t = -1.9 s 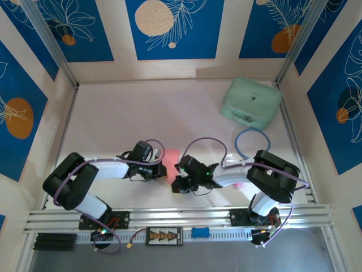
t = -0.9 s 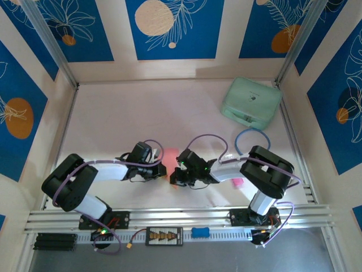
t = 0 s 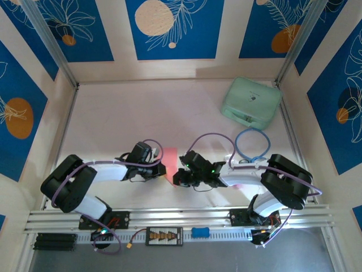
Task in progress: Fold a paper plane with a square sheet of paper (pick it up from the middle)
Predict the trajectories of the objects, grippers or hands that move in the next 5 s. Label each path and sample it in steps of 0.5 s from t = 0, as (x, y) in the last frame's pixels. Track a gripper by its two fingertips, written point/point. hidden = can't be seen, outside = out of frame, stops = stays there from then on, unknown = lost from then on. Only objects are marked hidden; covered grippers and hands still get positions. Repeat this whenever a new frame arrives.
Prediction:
robot's left gripper: (166, 173)/(166, 173) (166, 173)/(167, 172) (167, 172)/(167, 172) (167, 172)/(167, 172) (167, 172)/(167, 172) (167, 172)/(167, 172) (169, 172)/(169, 172) (168, 174)/(169, 174) (162, 167)/(163, 167) (158, 164)/(158, 164) (154, 162)/(154, 162)

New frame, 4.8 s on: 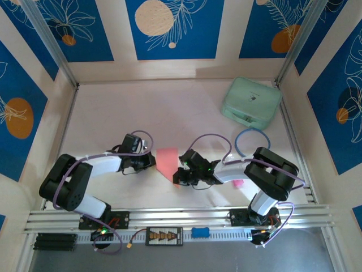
pink folded paper: (169, 163) (169, 164) (170, 164) (170, 165) (170, 164) (171, 164) (169, 158) (167, 156) stops
robot's left gripper: (155, 163)/(155, 163) (154, 161)/(155, 161) (154, 164)/(160, 161) (155, 165)/(161, 161) (156, 164)/(163, 160) (163, 160)/(164, 159) (162, 155)/(162, 155) stops
robot's right gripper: (174, 181)/(174, 181) (176, 180)/(178, 181) (182, 170)/(187, 171) (177, 169)/(178, 169) (180, 167)/(181, 167) (181, 167)/(182, 168) (176, 169)/(184, 165) (171, 172)/(177, 165) (172, 171)/(177, 165) stops

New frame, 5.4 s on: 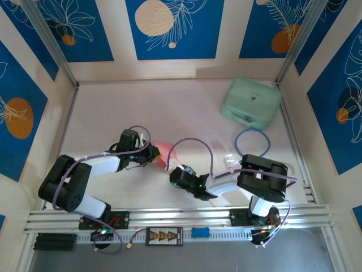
robot's left gripper: (161, 154)/(161, 154) (161, 155)/(161, 155) (161, 155)/(161, 155) (161, 155)/(161, 155) (161, 155)/(161, 155) (156, 157)/(162, 151) (156, 155)/(160, 152) (161, 154)/(162, 154) (172, 156)/(172, 156) stops

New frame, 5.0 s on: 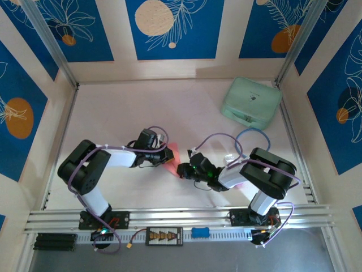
robot's right gripper: (178, 168)/(178, 168) (178, 168)/(178, 168) (178, 168)/(178, 168) (178, 168)/(178, 168) (178, 168)/(178, 168) (179, 171)/(180, 172) (179, 172)/(181, 172) (180, 173)/(182, 174) (182, 175)/(184, 175) stops

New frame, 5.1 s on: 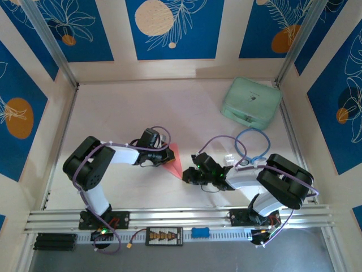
robot's right gripper: (183, 177)/(184, 177) (185, 178)/(185, 178) (188, 177)/(190, 178) (175, 168)/(176, 168) (175, 169)/(175, 170) (177, 173)/(178, 173) (181, 177)/(181, 177) (188, 183)/(188, 183) (176, 167)/(176, 167) (173, 166)/(173, 166) (176, 167)/(176, 167)

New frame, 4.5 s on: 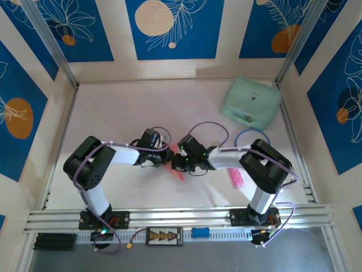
robot's left gripper: (175, 159)/(175, 158) (175, 159)/(175, 159) (174, 157)/(175, 157) (175, 163)/(175, 163) (174, 162)/(175, 162) (175, 162)/(175, 161) (175, 163)/(175, 163) (172, 157)/(172, 157) (168, 152)/(168, 151) (164, 145)/(164, 145) (157, 139)/(157, 139)
robot's right gripper: (173, 166)/(174, 166) (176, 167)/(176, 167) (176, 168)/(177, 168) (177, 168)/(177, 168) (179, 168)/(179, 168) (177, 169)/(178, 169) (177, 169)/(178, 169) (177, 169)/(178, 169) (179, 170)/(179, 170) (180, 170)/(180, 170) (181, 171)/(182, 171)

